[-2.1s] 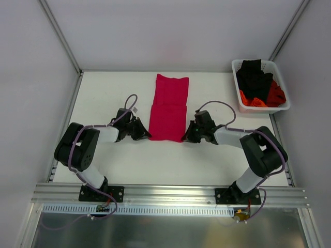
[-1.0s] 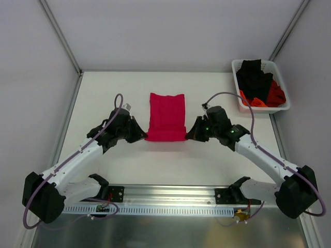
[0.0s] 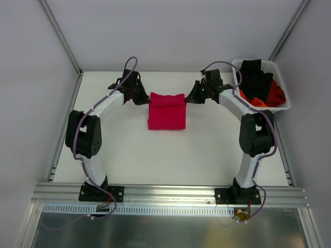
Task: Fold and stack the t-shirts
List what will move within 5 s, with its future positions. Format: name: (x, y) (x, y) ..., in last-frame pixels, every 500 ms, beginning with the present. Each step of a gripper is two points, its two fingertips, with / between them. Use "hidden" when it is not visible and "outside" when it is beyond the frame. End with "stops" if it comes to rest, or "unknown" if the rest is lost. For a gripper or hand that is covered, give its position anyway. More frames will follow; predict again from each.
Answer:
crimson t-shirt: (167, 112) (167, 110) (168, 107) (168, 104) (168, 103) (168, 103) (168, 101) stops
robot's left gripper: (150, 101)/(150, 101) (150, 99)/(151, 98) (151, 100)/(152, 100) (144, 94)/(154, 88) (152, 85)/(152, 84) (155, 92)/(155, 92) (156, 90)/(156, 90) (145, 80)/(152, 74) (150, 73)/(151, 73) (153, 84)/(153, 84) (150, 82)/(153, 77)
robot's right gripper: (186, 101)/(186, 101) (184, 98)/(184, 98) (184, 99)/(184, 99) (178, 85)/(186, 89) (184, 83)/(184, 84) (179, 88)/(179, 88) (177, 86)/(179, 88) (183, 66)/(192, 71) (184, 74)/(185, 75) (180, 86)/(182, 87) (178, 80)/(188, 84)

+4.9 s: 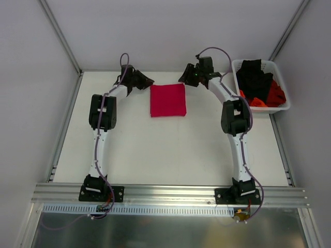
crimson t-shirt: (168, 100) (168, 100) (168, 100) (168, 100) (168, 100) (168, 100) (168, 100) (168, 100) (165, 100) (138, 96) (115, 94)
robot's left gripper: (152, 82)/(153, 81) (134, 78)/(145, 73) (135, 108)/(148, 103) (144, 106)/(154, 99) (145, 104)/(155, 96) (146, 103)/(156, 96) (148, 105)/(157, 98) (151, 103)/(156, 99) (152, 101)/(152, 101) (125, 93)/(126, 93) (100, 91)/(100, 90)
robot's right gripper: (179, 81)/(186, 83) (186, 77)/(199, 79) (194, 105)/(209, 108) (200, 105)/(215, 109) (190, 98)/(204, 103) (196, 94)/(209, 100) (205, 99)/(219, 104) (208, 101)/(223, 106) (215, 100)/(231, 105) (223, 93)/(241, 97) (225, 93)/(243, 98)

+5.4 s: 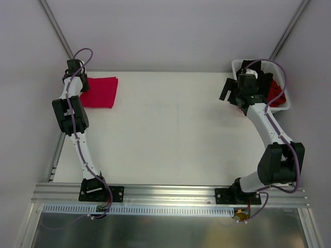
crimson t-shirt: (98, 92) (92, 91) stops
robot's left gripper: (85, 91)/(86, 91) (78, 90)/(79, 90) (70, 93)/(83, 89) (61, 84)/(77, 75) (84, 98)/(98, 88) (101, 87)/(116, 79) (101, 88)/(116, 82) (104, 92)/(118, 84) (97, 98)/(108, 88) (97, 95)/(107, 86) (117, 107)/(130, 103)
robot's right gripper: (224, 96)/(241, 101) (220, 94)/(237, 99) (218, 94)/(235, 99) (215, 88)/(233, 92) (212, 93)/(229, 96) (213, 95)/(229, 98) (212, 93)/(229, 96) (210, 87)/(227, 89) (202, 80)/(216, 83) (202, 77)/(216, 80) (200, 75)/(213, 79)

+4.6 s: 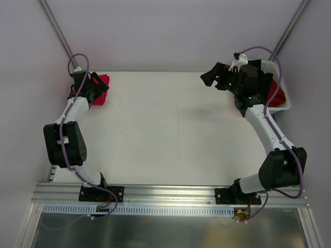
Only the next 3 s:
robot's left gripper: (97, 95)/(108, 86) (114, 115)/(128, 110) (108, 120)/(125, 113) (105, 114)/(123, 108) (100, 104)/(120, 100) stops
robot's right gripper: (201, 76)/(215, 79) (200, 76)/(214, 79) (202, 81)/(215, 84) (202, 81)/(216, 84) (204, 84)/(219, 86) stops

